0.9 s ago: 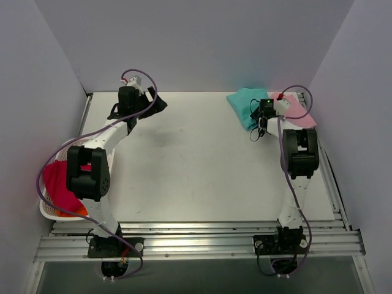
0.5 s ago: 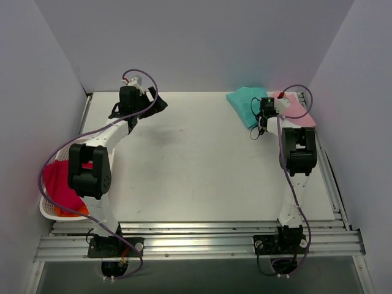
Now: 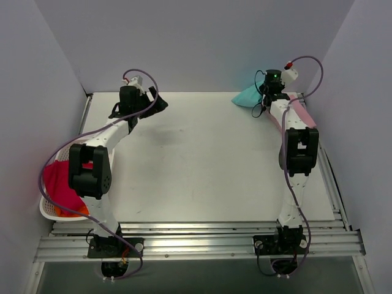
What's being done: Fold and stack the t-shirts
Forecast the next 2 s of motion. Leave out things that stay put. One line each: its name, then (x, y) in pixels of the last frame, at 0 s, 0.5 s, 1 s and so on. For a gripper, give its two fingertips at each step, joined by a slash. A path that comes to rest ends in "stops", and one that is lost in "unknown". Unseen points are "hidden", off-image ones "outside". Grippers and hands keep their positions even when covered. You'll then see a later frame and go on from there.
folded teal t-shirt: (254, 96) (279, 92) (284, 106) stops
right gripper: (262, 89)/(265, 92) (288, 86)/(291, 89) (287, 111)/(290, 114) (279, 93)/(305, 109) (275, 94)/(308, 114)

